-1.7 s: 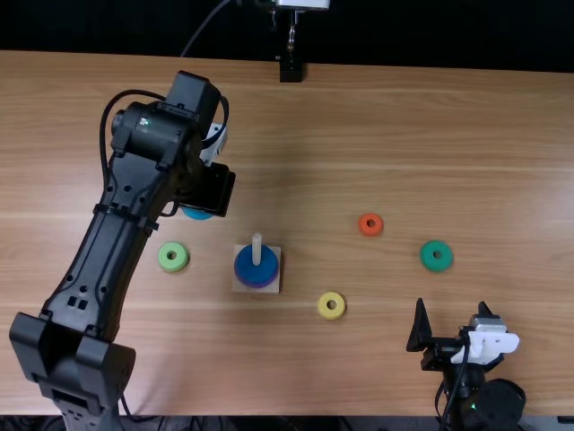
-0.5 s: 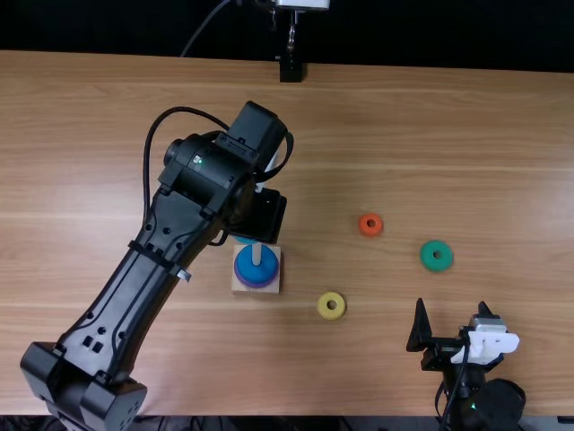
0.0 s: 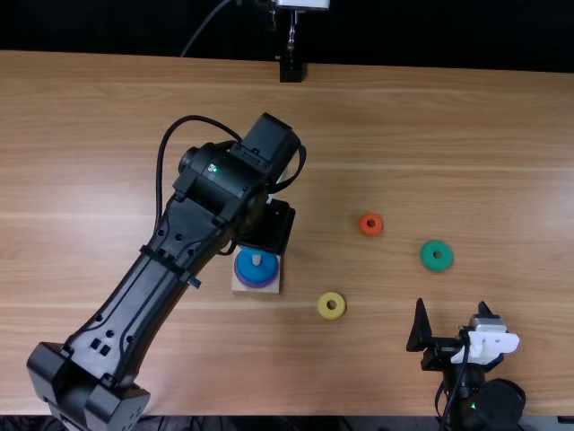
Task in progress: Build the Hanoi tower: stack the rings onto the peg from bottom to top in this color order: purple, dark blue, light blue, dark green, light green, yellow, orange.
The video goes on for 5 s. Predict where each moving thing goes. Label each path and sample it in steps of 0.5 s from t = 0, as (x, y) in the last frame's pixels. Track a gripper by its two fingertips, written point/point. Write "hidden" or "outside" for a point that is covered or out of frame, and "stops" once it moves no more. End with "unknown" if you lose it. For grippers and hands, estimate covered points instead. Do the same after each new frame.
light blue ring: (257, 235) (256, 239) (256, 239) (257, 238) (257, 242) (257, 250) (257, 258) stops
robot's left gripper: (235, 227)/(278, 237) (234, 233)/(276, 242) (235, 232)/(277, 241) (237, 232)/(278, 242) (238, 232)/(280, 241) (233, 230)/(286, 242) (216, 183)/(273, 188) (132, 187)/(193, 180) (90, 210)/(149, 202) (88, 261)/(145, 258) (91, 280)/(146, 278)

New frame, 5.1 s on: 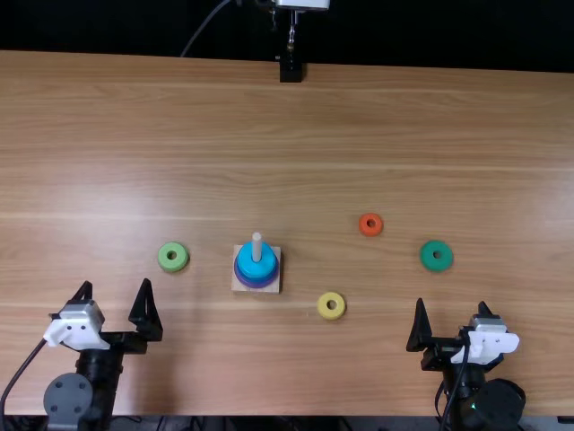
robot's left gripper: (92, 281)/(147, 279) (91, 289)/(151, 291) (91, 300)/(151, 301) stops
robot's right gripper: (420, 300)/(479, 302) (420, 300)/(479, 302) (420, 300)/(479, 302) (420, 300)/(479, 302) (420, 300)/(479, 302) (421, 301)/(480, 303) (450, 258)/(519, 260) (428, 231)/(488, 234) (417, 236)/(471, 241) (422, 247)/(474, 255) (418, 249)/(468, 256)

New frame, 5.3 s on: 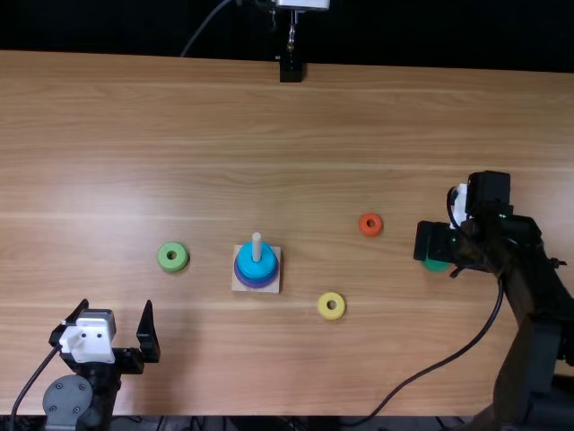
dark green ring: (436, 256) (436, 256) (438, 256) (436, 253) (431, 248) (427, 242) hidden hidden hidden hidden hidden
robot's right gripper: (418, 243)/(468, 250) (416, 246)/(466, 254) (421, 246)/(465, 252) (414, 245)/(451, 251) (416, 245)/(447, 251) (411, 241)/(444, 245) (371, 235)/(407, 230) (313, 221)/(349, 206) (260, 223)/(294, 205) (246, 232)/(279, 212) (234, 235)/(266, 214)

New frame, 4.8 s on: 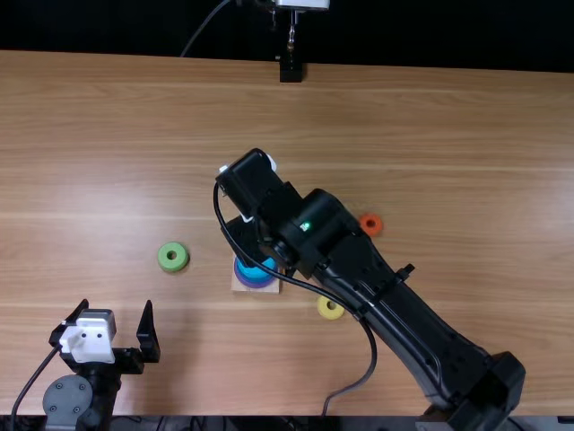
robot's right gripper: (234, 235)/(267, 214) (233, 237)/(265, 215) (237, 253)/(276, 226) (227, 249)/(274, 217) (261, 195)/(316, 172) (364, 158)/(425, 152) (426, 201)/(493, 199) (437, 270)/(501, 273) (430, 292)/(490, 297) (428, 297)/(488, 301) (427, 298)/(488, 302)

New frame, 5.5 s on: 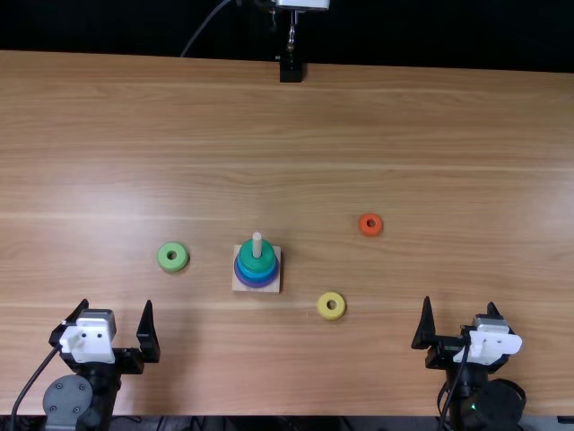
robot's left gripper: (91, 302)/(150, 303) (90, 307)/(149, 307) (75, 265)/(140, 264) (104, 267)/(162, 264) (133, 247)/(188, 249) (139, 257)/(192, 263) (145, 247)/(197, 254) (145, 252)/(196, 259) (145, 254)/(196, 262) (160, 250)/(193, 255) (165, 247)/(193, 251)

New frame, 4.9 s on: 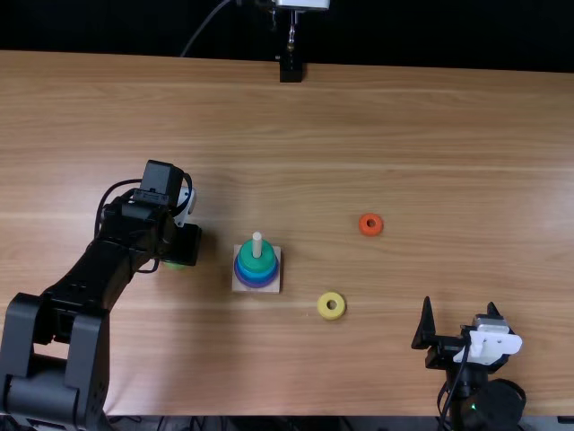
light green ring: (175, 254) (174, 262) (168, 266) (185, 235) (209, 220) (233, 224) (248, 233) (256, 238) (257, 242) (257, 250) (257, 252)
robot's left gripper: (164, 246)/(192, 250) (161, 268)/(189, 272) (151, 260)/(182, 263) (159, 220)/(192, 224) (196, 204)/(230, 205) (218, 214)/(253, 215) (233, 222)/(268, 225) (240, 227)/(274, 230) (233, 233)/(279, 238) (214, 222)/(270, 224) (153, 165)/(211, 159)

